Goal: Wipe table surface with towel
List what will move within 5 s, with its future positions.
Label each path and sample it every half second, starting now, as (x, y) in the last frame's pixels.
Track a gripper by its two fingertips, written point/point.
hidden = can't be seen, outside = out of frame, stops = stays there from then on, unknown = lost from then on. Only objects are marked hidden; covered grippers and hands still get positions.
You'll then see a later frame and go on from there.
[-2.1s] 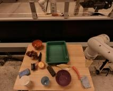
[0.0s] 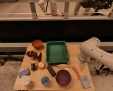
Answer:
robot's right gripper: (82, 69)/(78, 56) (78, 70)/(74, 57) (78, 71)/(73, 58) (86, 73)/(79, 60) (89, 78)/(81, 65) (92, 83)/(83, 70) (91, 85)/(82, 71) (90, 86)/(81, 73) (90, 87)/(82, 74) (90, 87)/(82, 75) (87, 84)/(84, 79)

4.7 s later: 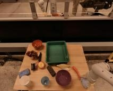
gray towel: (85, 83) (85, 83) (85, 83) (88, 75) (86, 67) (85, 63) (82, 61) (79, 57) (79, 58) (79, 58) (79, 59)
robot's right gripper: (89, 86)/(82, 77) (87, 83)/(84, 80) (86, 81)/(86, 81) (89, 73)/(88, 72) (87, 62)/(86, 61) (85, 65)/(84, 64) (81, 60)/(81, 59) (77, 54)/(77, 54) (76, 57)/(76, 56) (76, 58)/(75, 58) (77, 59)/(76, 58)

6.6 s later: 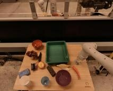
gray towel: (78, 61) (78, 62) (78, 61) (79, 59) (76, 60) (75, 61) (78, 61) (80, 61) (77, 59) (75, 59) (75, 61)
robot's right gripper: (78, 60)/(77, 60) (78, 60)/(77, 60) (79, 60)/(78, 59) (79, 58)/(79, 57) (75, 58)/(75, 58) (74, 60)/(74, 59) (79, 61)/(79, 60) (82, 59)/(81, 59) (78, 57)/(78, 57) (74, 58)/(74, 57) (76, 61)/(75, 60)

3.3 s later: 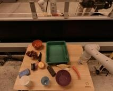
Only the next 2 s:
gray towel: (81, 62) (78, 60) (76, 58) (74, 60) (77, 63)
robot's right gripper: (81, 60)/(81, 60) (80, 58)/(79, 57) (75, 57)/(74, 57) (75, 60)/(74, 59) (77, 62)/(77, 61)

